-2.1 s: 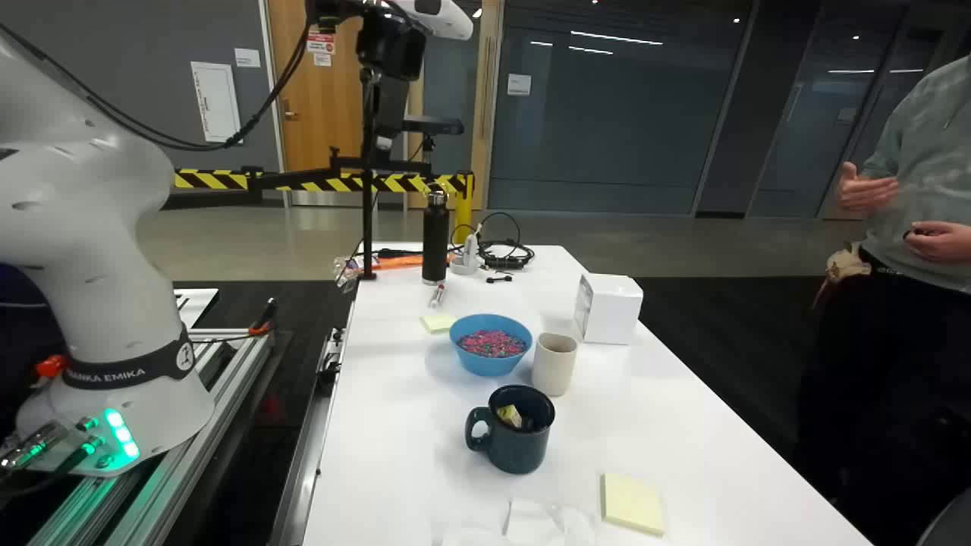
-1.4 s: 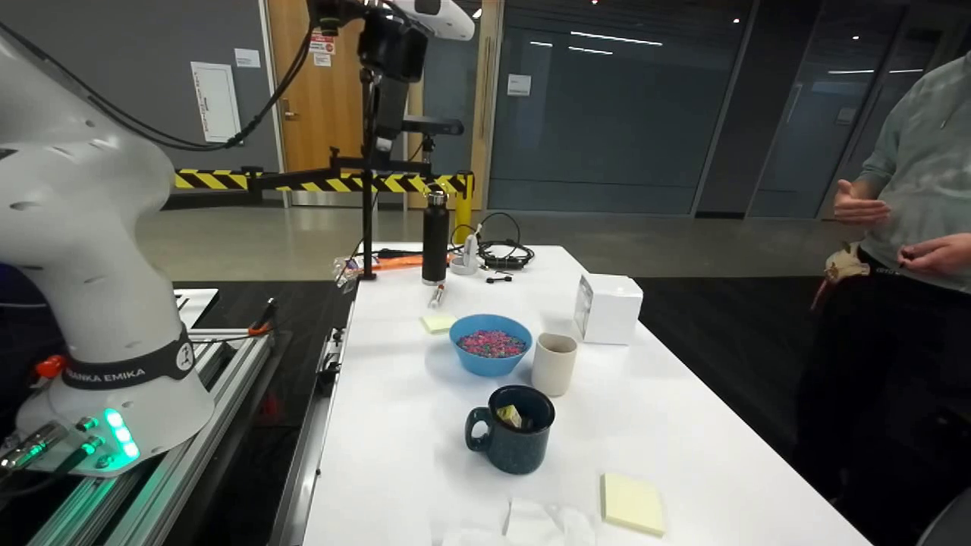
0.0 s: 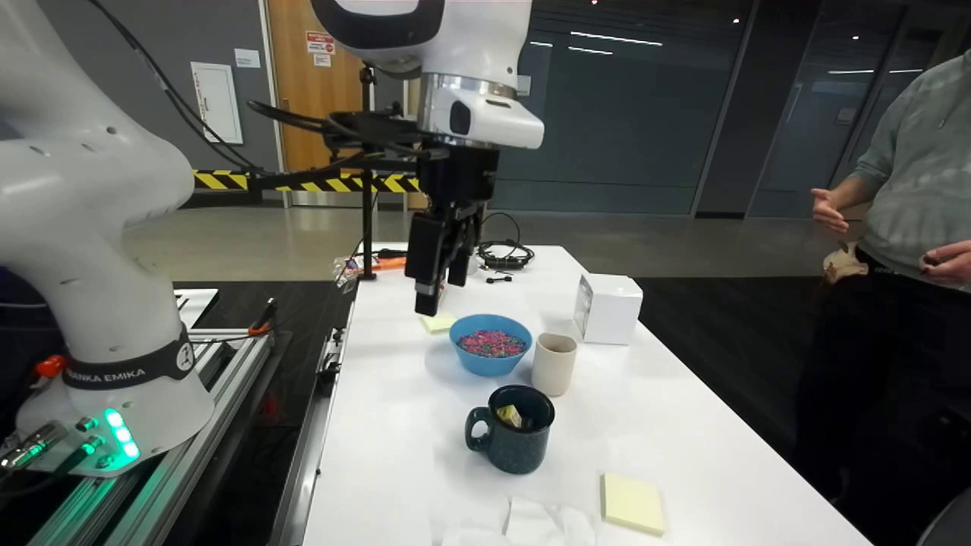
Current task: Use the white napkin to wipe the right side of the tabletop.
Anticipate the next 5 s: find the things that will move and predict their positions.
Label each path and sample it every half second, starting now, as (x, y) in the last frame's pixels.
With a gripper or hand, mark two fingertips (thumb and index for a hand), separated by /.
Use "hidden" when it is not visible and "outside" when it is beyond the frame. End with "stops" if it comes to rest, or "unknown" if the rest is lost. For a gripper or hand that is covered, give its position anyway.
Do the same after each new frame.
hand on the left: (812, 191)/(844, 221) (819, 193)/(852, 223) (825, 195)/(859, 224) (823, 195)/(859, 224) (803, 194)/(841, 221) (807, 204)/(847, 226) (807, 199)/(848, 222) (808, 201)/(852, 222) (815, 197)/(860, 215) (847, 189)/(894, 208) (879, 180)/(929, 200)
hand on the right: (925, 255)/(925, 271) (921, 252)/(918, 267) (916, 249)/(911, 262) (911, 245)/(905, 257) (906, 238)/(903, 251) (907, 245)/(899, 258) (907, 243)/(903, 255) (910, 244)/(907, 258) (921, 271)/(919, 285) (927, 274)/(925, 287) (932, 276)/(931, 288)
gripper: (427, 314)/(456, 288) (437, 383)/(472, 352) (441, 503)/(485, 459) (445, 511)/(489, 469) outside/(504, 505) outside/(527, 528) outside/(547, 518) outside/(541, 529) outside/(536, 539) outside outside

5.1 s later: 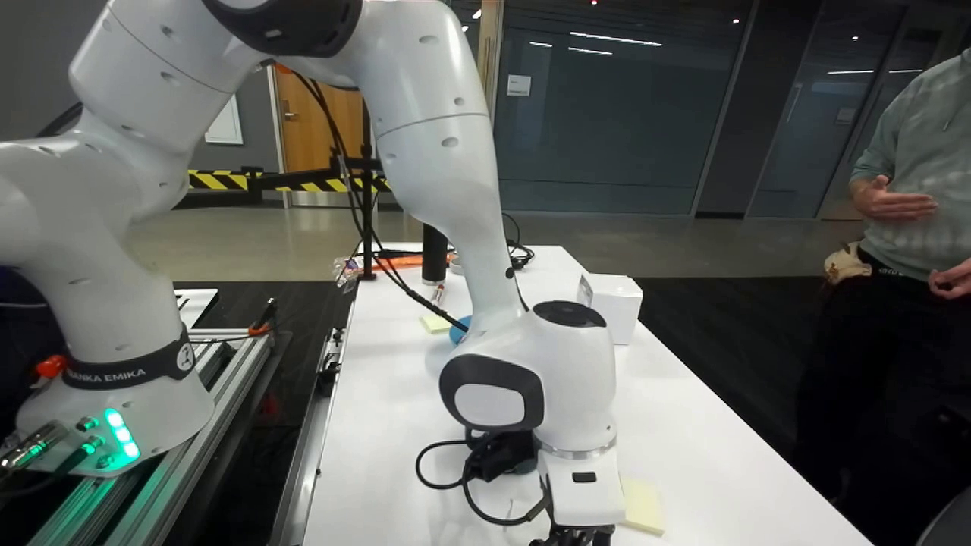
white napkin: (520, 534) (520, 534) (520, 534) (521, 534) (522, 533) (523, 534) hidden hidden hidden (543, 538) hidden
hand on the left: (883, 179)/(933, 199) (842, 187)/(885, 206) (802, 194)/(837, 213) (771, 200)/(801, 218) (785, 199)/(817, 216) (807, 211)/(851, 225) (806, 209)/(850, 221) (806, 209)/(850, 221) (806, 208)/(851, 220) (806, 208)/(851, 220) (881, 126)/(908, 125)
hand on the right: (933, 276)/(932, 288) (931, 274)/(930, 287) (929, 273)/(928, 286) (926, 271)/(926, 285) (924, 269)/(922, 282) (922, 270)/(922, 284) (922, 270)/(923, 283) (922, 269)/(923, 282) (922, 268)/(924, 281) (922, 267)/(924, 281) (891, 241)/(889, 252)
gripper: outside outside outside/(587, 544) outside/(580, 542) outside outside outside outside outside outside outside

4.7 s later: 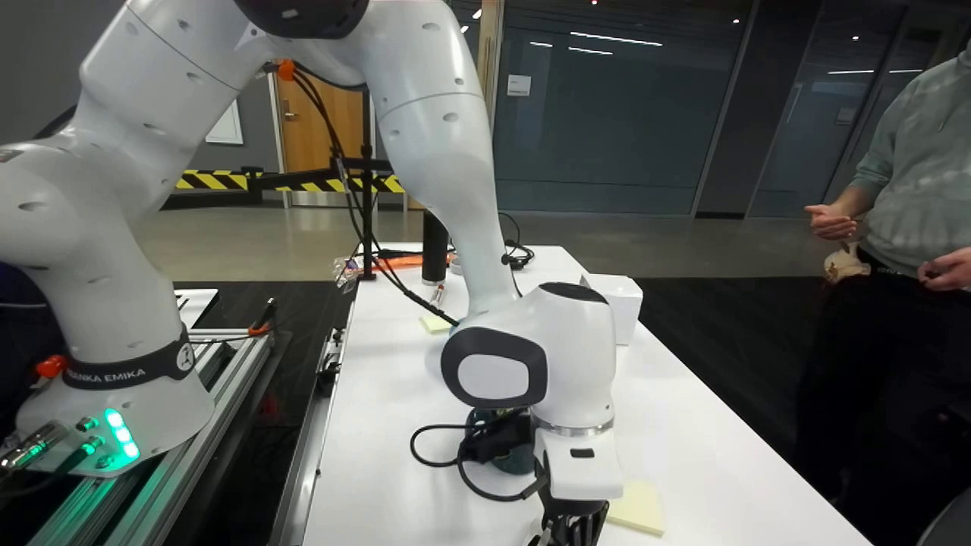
hand on the left: (806, 208)/(850, 221) (939, 61)/(952, 50) (956, 24)/(968, 9) (944, 47)/(961, 14) (928, 78)/(927, 39) (900, 112)/(865, 84) (858, 109)/(857, 85) (771, 110)/(781, 89) (639, 93)/(619, 82) (586, 27)/(589, 10) (491, 45)/(494, 34)
hand on the right: (922, 267)/(924, 281) (868, 218)/(863, 228) (868, 174)/(862, 185) (912, 117)/(903, 135) (939, 82)/(927, 105) outside outside (722, 164)/(712, 180) (642, 164)/(642, 179) (569, 150)/(565, 162) outside
gripper: outside outside outside outside outside outside outside/(582, 544) (586, 519)/(609, 468) (585, 414)/(588, 373) (558, 378)/(557, 344) (545, 385)/(544, 351)

